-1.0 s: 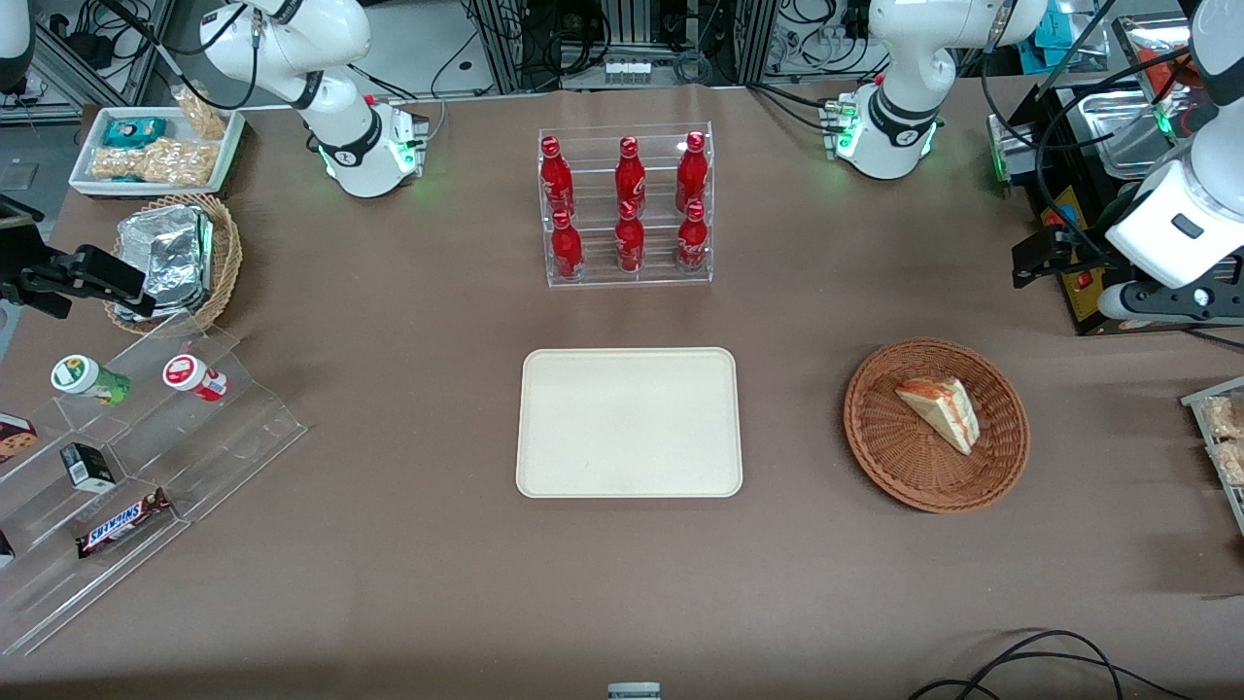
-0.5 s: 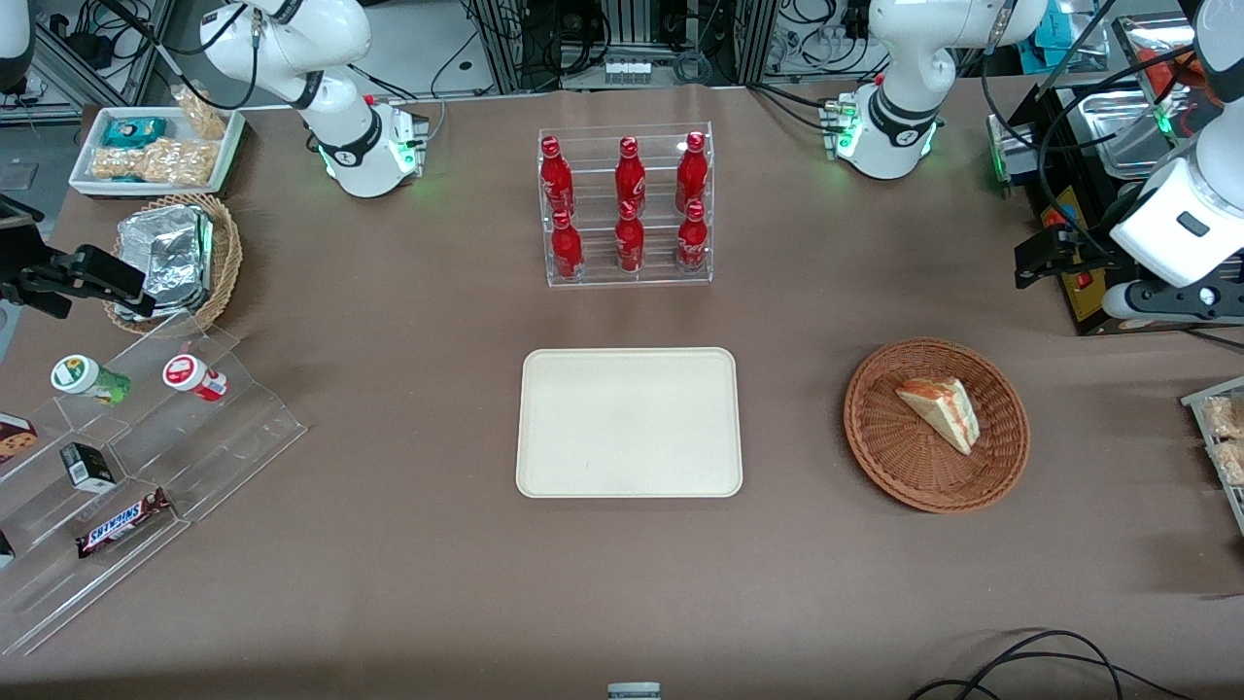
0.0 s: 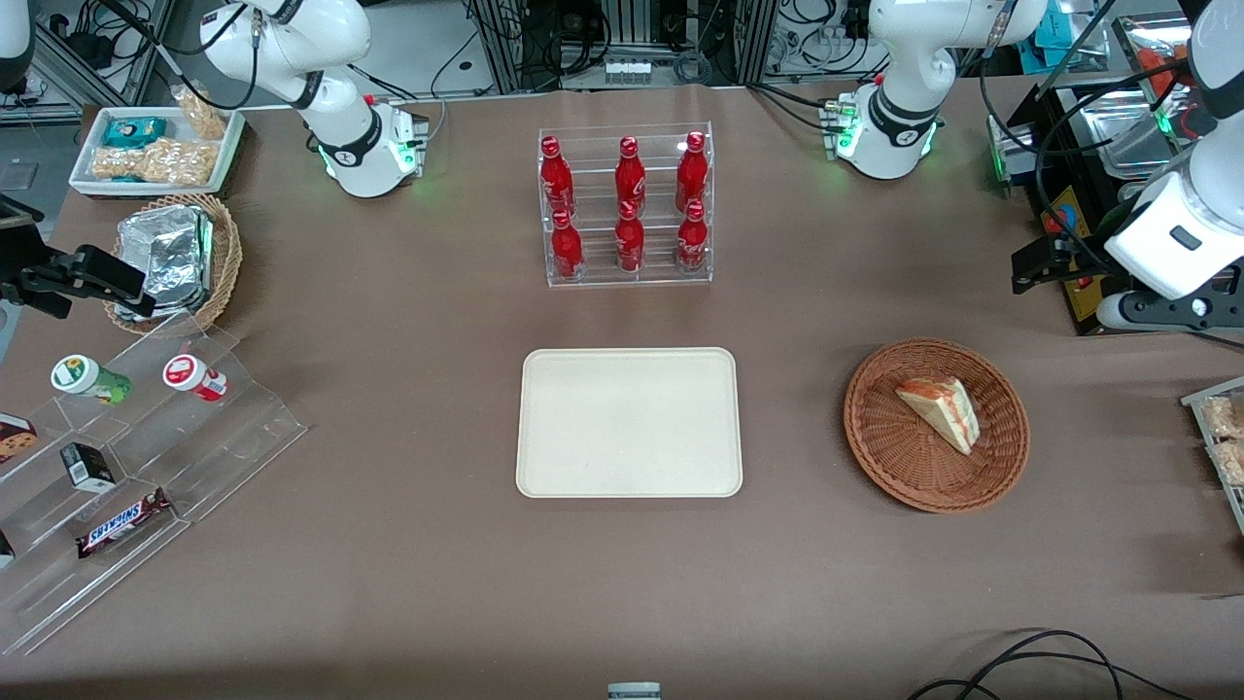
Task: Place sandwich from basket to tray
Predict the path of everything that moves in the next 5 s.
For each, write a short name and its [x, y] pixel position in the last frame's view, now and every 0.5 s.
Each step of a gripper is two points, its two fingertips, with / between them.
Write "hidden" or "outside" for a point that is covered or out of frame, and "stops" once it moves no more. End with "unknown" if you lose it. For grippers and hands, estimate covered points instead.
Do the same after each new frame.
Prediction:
triangular sandwich: [941, 410] [941, 410] [941, 410] [941, 410] [941, 410] [941, 410] [942, 407] [918, 397] [784, 405] [650, 414] [625, 419]
gripper: [1018, 286]/[1099, 289] [998, 308]/[1073, 310] [954, 374]/[1018, 374] [945, 411]/[999, 389] [937, 425]/[972, 385] [933, 418]/[956, 378] [938, 404]/[946, 390] [932, 386]/[938, 379] [771, 373]/[778, 370] [646, 389]/[653, 387] [620, 398]/[628, 396]

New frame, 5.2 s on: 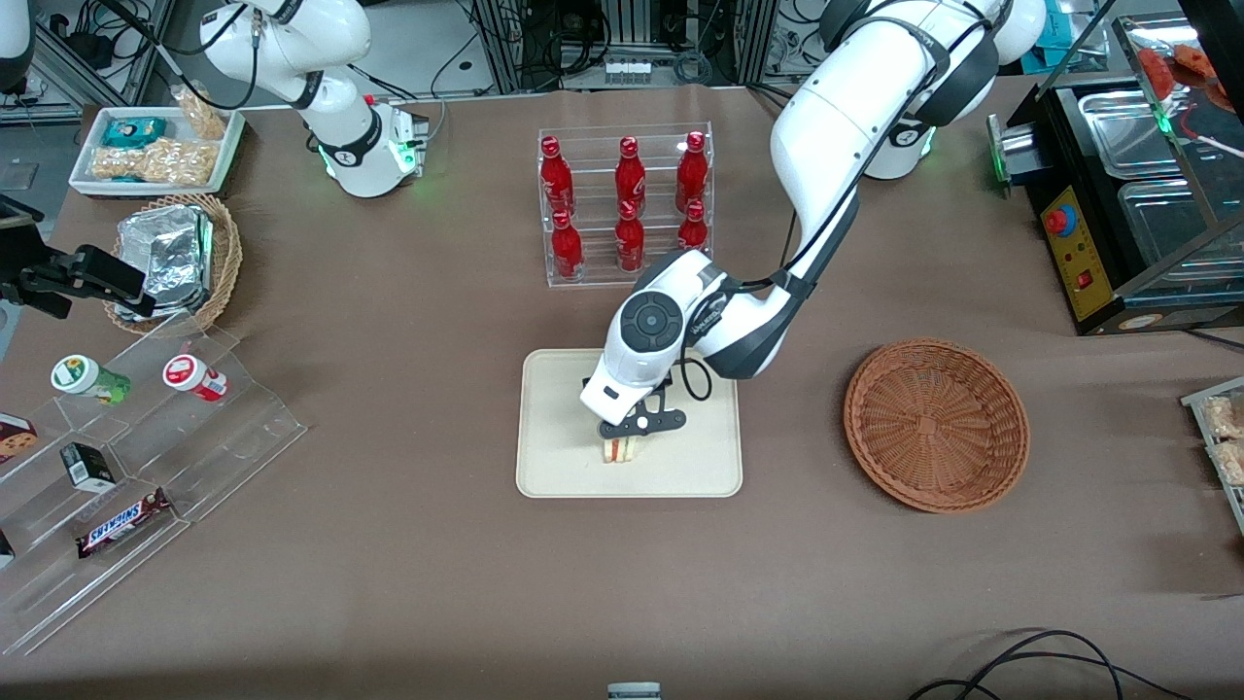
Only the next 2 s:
gripper: [613, 398]/[632, 396] [623, 367]/[680, 358] [737, 359]/[799, 337] [886, 327]/[955, 309] [956, 286]/[1032, 281]

